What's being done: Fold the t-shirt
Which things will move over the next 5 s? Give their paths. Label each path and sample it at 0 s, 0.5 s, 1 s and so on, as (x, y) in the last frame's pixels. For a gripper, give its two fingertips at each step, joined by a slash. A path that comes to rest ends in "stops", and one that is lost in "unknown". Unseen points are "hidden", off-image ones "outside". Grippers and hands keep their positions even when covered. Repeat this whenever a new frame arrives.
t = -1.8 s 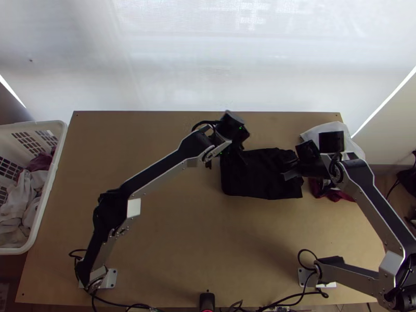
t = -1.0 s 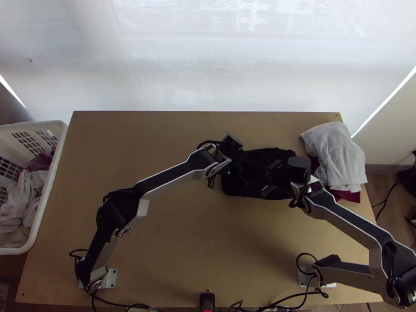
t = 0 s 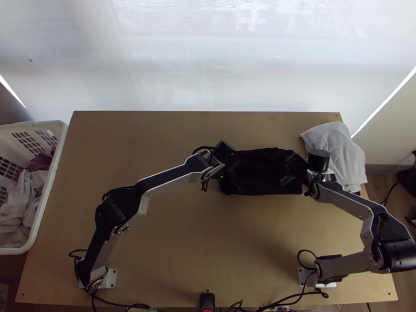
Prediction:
robot's left gripper: (234, 176)/(234, 176) (233, 176)/(233, 176) (230, 165)/(238, 175) (222, 149)/(235, 166) (204, 147)/(218, 164) (195, 157)/(209, 173) (200, 159)/(213, 175) (187, 148)/(199, 164) (166, 145)/(180, 161) (160, 145)/(174, 161) (157, 144)/(171, 161)
robot's right gripper: (284, 159)/(284, 159) (301, 158)/(301, 158) (304, 156)/(310, 152) (290, 164)/(305, 155) (278, 171)/(293, 160) (263, 180)/(277, 167) (250, 192)/(261, 177) (230, 194)/(241, 179) (213, 188)/(226, 176) (208, 186)/(222, 175) (218, 183)/(232, 172)

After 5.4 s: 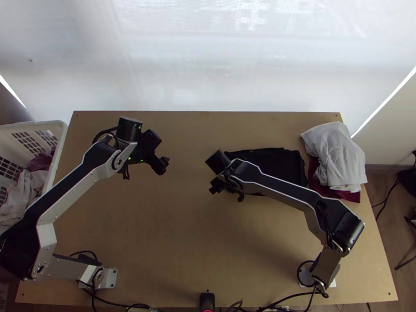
black t-shirt: (266, 172) (266, 172) (267, 172) (269, 172) (271, 167) (272, 158) (278, 143) (287, 123) (299, 111) (325, 134) (340, 156)
robot's left gripper: (155, 144)/(169, 161) (152, 147)/(166, 164) (150, 146)/(164, 163) (149, 146)/(164, 163) (146, 144)/(161, 161) (147, 143)/(162, 160) (147, 142)/(162, 159) (148, 142)/(163, 159) (148, 143)/(163, 160) (152, 144)/(166, 162) (157, 148)/(171, 166)
robot's right gripper: (219, 179)/(232, 167) (220, 183)/(234, 171) (226, 182)/(239, 171) (238, 180)/(243, 176) (242, 170)/(244, 169) (251, 149)/(253, 148) (261, 121)/(263, 120) (272, 90)/(275, 89) (324, 83)/(327, 83) (377, 111)/(380, 112) (364, 167)/(367, 168)

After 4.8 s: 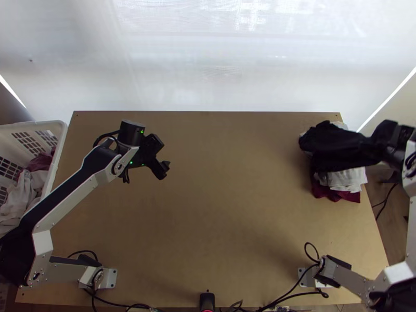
black t-shirt: (341, 148) (339, 168) (338, 180) stops
robot's left gripper: (155, 146)/(169, 164) (159, 150)/(172, 169) (160, 153)/(173, 172) (154, 145)/(169, 164) (126, 128)/(150, 143) (96, 139)/(124, 149) (74, 169)/(103, 174) (91, 182)/(117, 189) (99, 190)/(123, 198) stops
robot's right gripper: (377, 141)/(380, 142) (356, 195)/(358, 196) (336, 211)/(360, 213) (352, 198)/(383, 201) (353, 170)/(388, 171) (323, 164)/(357, 158) (309, 172)/(340, 167) (297, 184)/(325, 178) (285, 197)/(309, 187) (279, 207)/(301, 192) (279, 207)/(302, 192)

